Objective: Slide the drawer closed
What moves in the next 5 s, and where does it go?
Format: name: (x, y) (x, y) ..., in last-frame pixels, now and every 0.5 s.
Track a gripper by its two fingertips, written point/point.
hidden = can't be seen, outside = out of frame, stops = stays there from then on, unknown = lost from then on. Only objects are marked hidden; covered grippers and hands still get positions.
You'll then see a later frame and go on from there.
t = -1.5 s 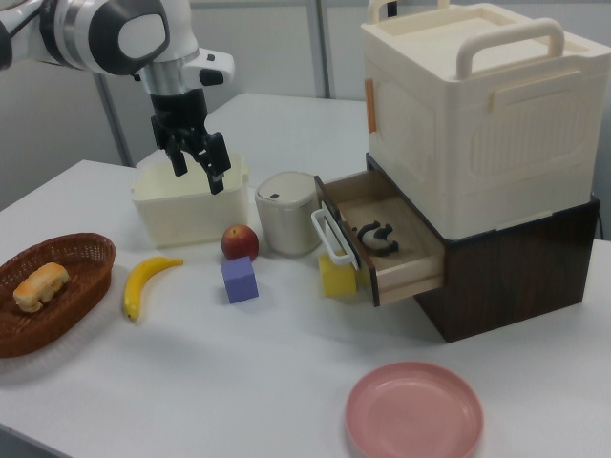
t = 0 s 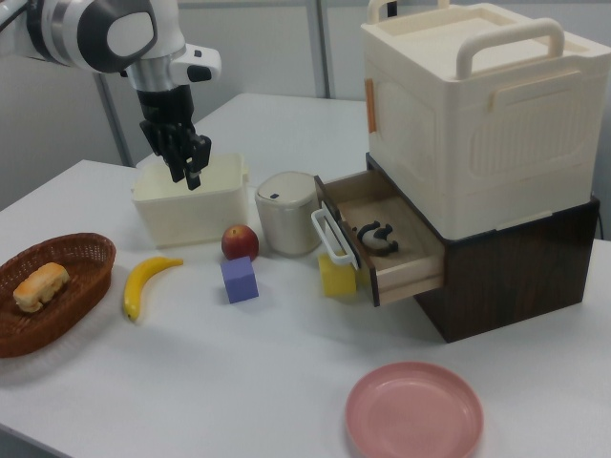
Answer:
wooden drawer with white handle: (380, 235) (380, 235) (380, 235) (380, 235) (380, 235) (383, 234) (386, 233) (396, 230) (406, 227) (416, 225) (420, 223)
gripper: (195, 188)/(180, 182) (202, 192)/(202, 192) (260, 210)/(260, 210) (289, 230)/(289, 229) (302, 241)/(301, 241) (312, 243)/(312, 243) (319, 243)/(319, 243) (333, 246)/(333, 246) (347, 242)/(347, 242) (353, 241)/(353, 241) (358, 243)/(357, 242)

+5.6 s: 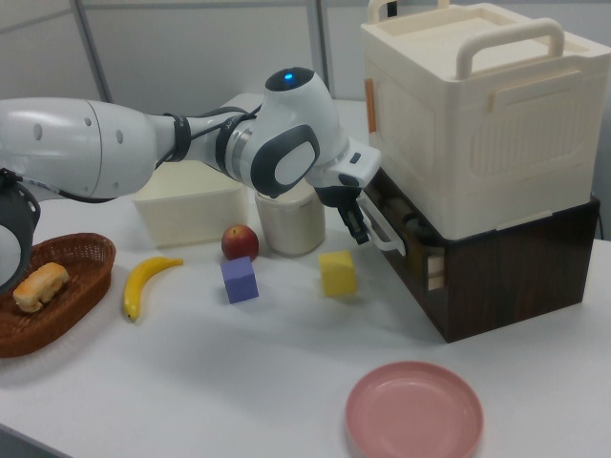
wooden drawer with white handle: (425, 222) (431, 221) (435, 219) (439, 218) (441, 218) stops
gripper: (364, 242)/(364, 242) (369, 239)/(369, 239) (374, 238)/(374, 237) (378, 237)/(377, 236) (383, 236)/(383, 235) (380, 238)/(380, 237) (335, 231)/(334, 231) (269, 201)/(269, 200) (217, 188)/(213, 187) (221, 194)/(185, 186) (227, 198)/(194, 179)

